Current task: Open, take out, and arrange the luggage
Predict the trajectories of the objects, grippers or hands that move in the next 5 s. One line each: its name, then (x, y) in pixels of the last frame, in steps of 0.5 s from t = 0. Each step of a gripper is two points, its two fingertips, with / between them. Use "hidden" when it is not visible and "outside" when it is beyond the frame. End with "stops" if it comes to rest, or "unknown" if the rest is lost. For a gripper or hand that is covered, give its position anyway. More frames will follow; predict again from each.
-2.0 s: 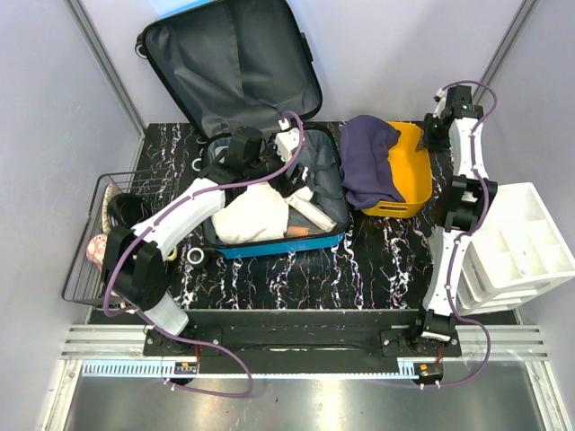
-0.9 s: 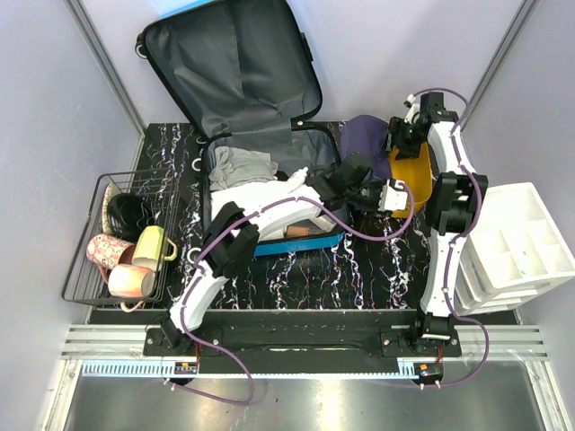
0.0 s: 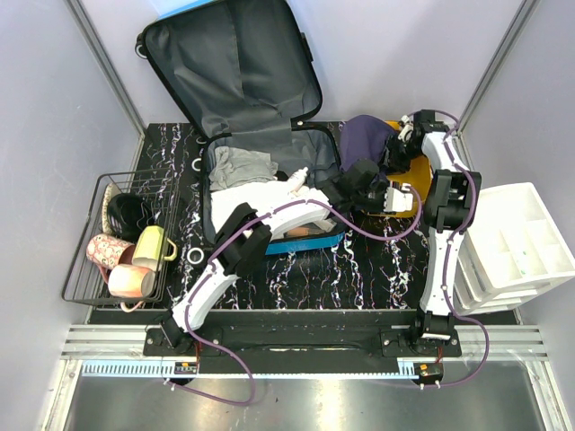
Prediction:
yellow plastic basket: (396, 170) (393, 167) (395, 167) (397, 168) (401, 167) (407, 167) (413, 168) (418, 168) (406, 163) (399, 171) (399, 171)
purple garment: (370, 162) (367, 159) (375, 157) (381, 157) (388, 156) (394, 155) (400, 154) (402, 153) (389, 155) (378, 162) (379, 162)
robot's left gripper: (391, 196)/(391, 207) (389, 201)/(388, 201) (388, 201)/(388, 202) (387, 201)/(387, 201) (387, 200)/(387, 200) (386, 198)/(386, 198) (367, 177)/(368, 202) (335, 170)/(341, 196) (277, 163)/(292, 182) (253, 176)/(270, 194) (227, 153)/(242, 168)
robot's right gripper: (374, 171)/(381, 175) (388, 166)/(388, 166) (405, 160)/(405, 160) (413, 158)/(413, 158) (422, 153)/(422, 153) (425, 160)/(425, 160) (432, 158)/(445, 151) (414, 140)/(438, 128) (383, 168)/(397, 154) (371, 177)/(382, 163) (385, 154)/(402, 143)

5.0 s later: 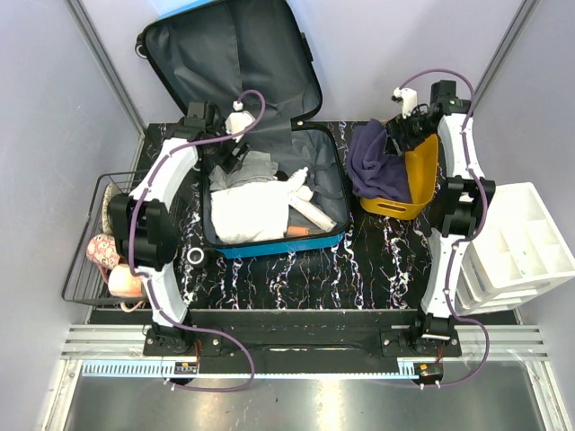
grey garment: (243, 168) (243, 168) (248, 162) (253, 156) (263, 158) (283, 173) (293, 178) (365, 148) (391, 162) (399, 167) (402, 170)
robot's left gripper: (227, 152)/(242, 168) (215, 147)/(233, 154) (219, 158)/(234, 160) (237, 143)/(237, 143) (271, 139)/(271, 139) (289, 150)/(289, 150) (295, 147)/(295, 147) (288, 120)/(302, 150) (283, 130)/(298, 157) (256, 183)/(266, 204) (267, 206)/(267, 222)
robot's right gripper: (385, 154)/(402, 142) (385, 143)/(406, 135) (381, 135)/(402, 130) (368, 133)/(384, 124) (312, 147)/(321, 123) (300, 160)/(304, 135) (298, 166)/(299, 164) (370, 132)/(370, 132) (400, 152)/(400, 152) (395, 149)/(418, 147) (364, 146)/(385, 138)

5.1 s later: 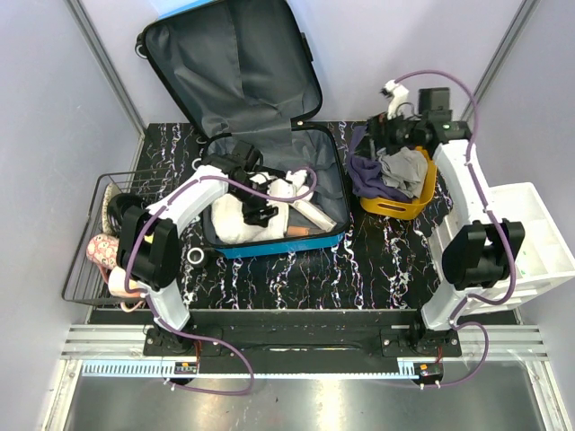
white folded towel: (250, 208) (250, 208) (249, 204) (248, 200) (248, 199) (244, 197) (272, 165) (325, 157) (365, 146) (382, 143) (394, 150)
robot's left gripper: (268, 211)/(267, 225) (266, 225)/(265, 230) (261, 208)/(261, 208) (258, 196)/(258, 196) (258, 195)/(258, 195) (254, 187)/(257, 193) (222, 131)/(238, 151) (226, 139)/(243, 156) (231, 140)/(248, 158) (235, 143)/(251, 162) (235, 159)/(251, 176)
robot's right gripper: (353, 153)/(372, 145) (332, 178)/(347, 174) (324, 193)/(335, 177) (287, 221)/(285, 189) (270, 221)/(264, 193) (264, 194)/(264, 194) (287, 147)/(287, 147) (358, 145)/(358, 145) (383, 130)/(383, 130) (419, 136)/(419, 136) (409, 133)/(432, 124)

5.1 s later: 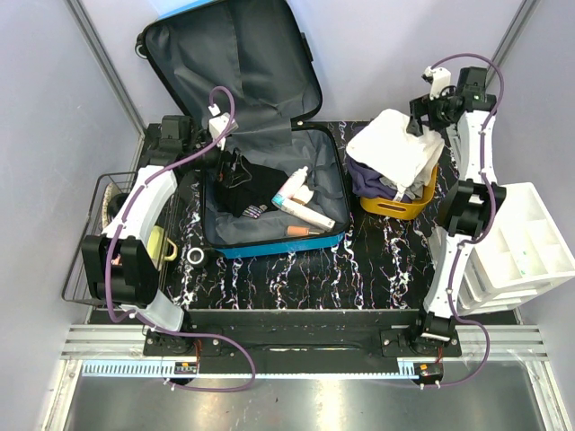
white folded towel: (395, 151) (398, 154) (401, 158) (403, 162) (403, 162) (403, 162) (403, 162) (403, 162) (403, 162) (404, 160) (406, 156)
pink and teal bottle: (290, 187) (290, 187) (290, 187) (290, 187) (290, 187) (290, 187) (290, 187) (290, 187) (290, 187) (285, 189) (276, 194)
robot's left gripper: (235, 159)/(251, 175) (236, 170)/(253, 186) (245, 187)/(264, 202) (248, 194)/(256, 199) (246, 186)/(246, 186) (236, 178)/(254, 195) (255, 152)/(259, 177) (264, 167)/(264, 191) (259, 183)/(259, 184) (252, 166)/(252, 167) (257, 159)/(257, 161)
robot's right gripper: (407, 131)/(431, 121) (361, 149)/(381, 139) (377, 169)/(395, 159) (377, 149)/(396, 139) (364, 150)/(381, 138) (338, 160)/(352, 145) (339, 166)/(353, 151) (341, 168)/(356, 154) (339, 169)/(354, 155) (313, 171)/(326, 159) (273, 175)/(281, 152)

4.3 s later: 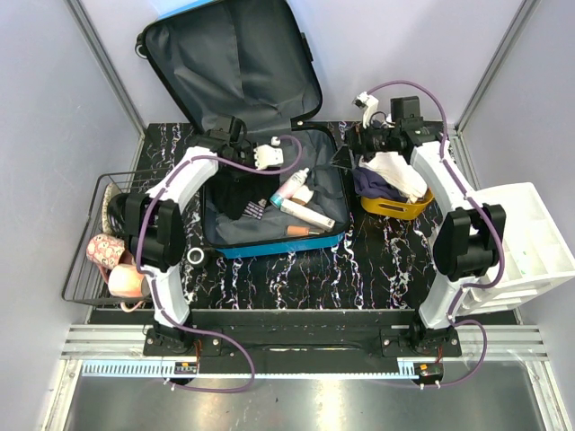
black printed garment: (243, 190) (249, 185) (254, 185) (260, 189) (298, 170) (353, 147) (415, 130) (420, 122) (403, 135) (401, 146) (407, 152)
pink and teal bottle: (289, 188) (280, 192) hidden hidden hidden (276, 194) stops
robot's left gripper: (255, 173)/(255, 174) (254, 161)/(254, 162) (262, 166)/(262, 168) (265, 173)/(265, 174) (273, 163)/(273, 173) (264, 139)/(277, 170) (264, 141)/(278, 171) (265, 146)/(279, 175) (264, 155)/(278, 182) (261, 162)/(276, 187) (264, 166)/(279, 187)
robot's right gripper: (330, 163)/(344, 152) (284, 170)/(294, 150) (268, 176)/(276, 150) (276, 183)/(282, 153) (285, 174)/(285, 174) (359, 133)/(359, 133) (438, 100)/(438, 100) (425, 88)/(425, 88) (397, 147)/(397, 147) (402, 138)/(427, 146) (386, 143)/(410, 143)

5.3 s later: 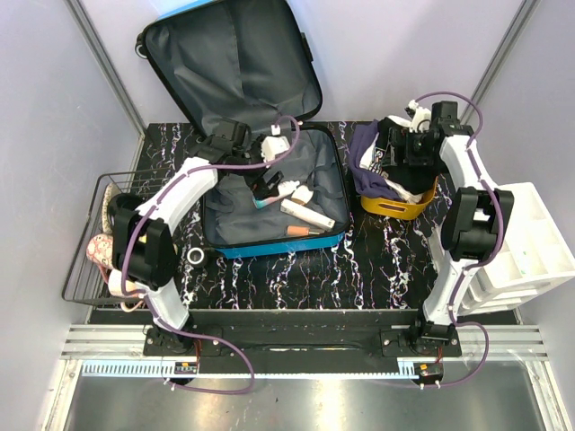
yellow plastic basket: (399, 171) (399, 171) (399, 171) (399, 171) (399, 171) (399, 171) (399, 171) (408, 163) (432, 145) (437, 140) (437, 140)
purple garment: (379, 162) (379, 162) (379, 162) (379, 162) (379, 162) (379, 162) (377, 163) (385, 157) (408, 138) (412, 132) (412, 132)
white folded towel: (402, 161) (402, 161) (402, 161) (402, 161) (402, 161) (402, 161) (402, 161) (412, 153) (435, 132) (438, 127) (438, 127)
black printed garment: (409, 155) (409, 155) (409, 154) (409, 154) (409, 154) (409, 154) (409, 155) (418, 148) (442, 127) (446, 121) (446, 121)
long white box: (307, 215) (304, 215) (302, 215) (299, 212) (293, 206) (284, 220) stops
robot's left gripper: (270, 170)/(280, 194) (294, 189)/(291, 214) (303, 212)/(300, 221) (289, 207)/(289, 211) (285, 208)/(285, 212) (279, 203)/(284, 225) (260, 172)/(274, 192) (260, 173)/(274, 194) (259, 177)/(273, 197) (257, 179)/(271, 199) (263, 181)/(276, 202)
robot's right gripper: (382, 165)/(406, 164) (391, 139)/(418, 129) (387, 148)/(411, 138) (389, 164)/(414, 153) (422, 197)/(454, 189) (430, 203)/(460, 195) (375, 188)/(397, 180) (371, 192)/(391, 189) (415, 161)/(434, 154) (431, 142)/(459, 129) (478, 197)/(508, 190)

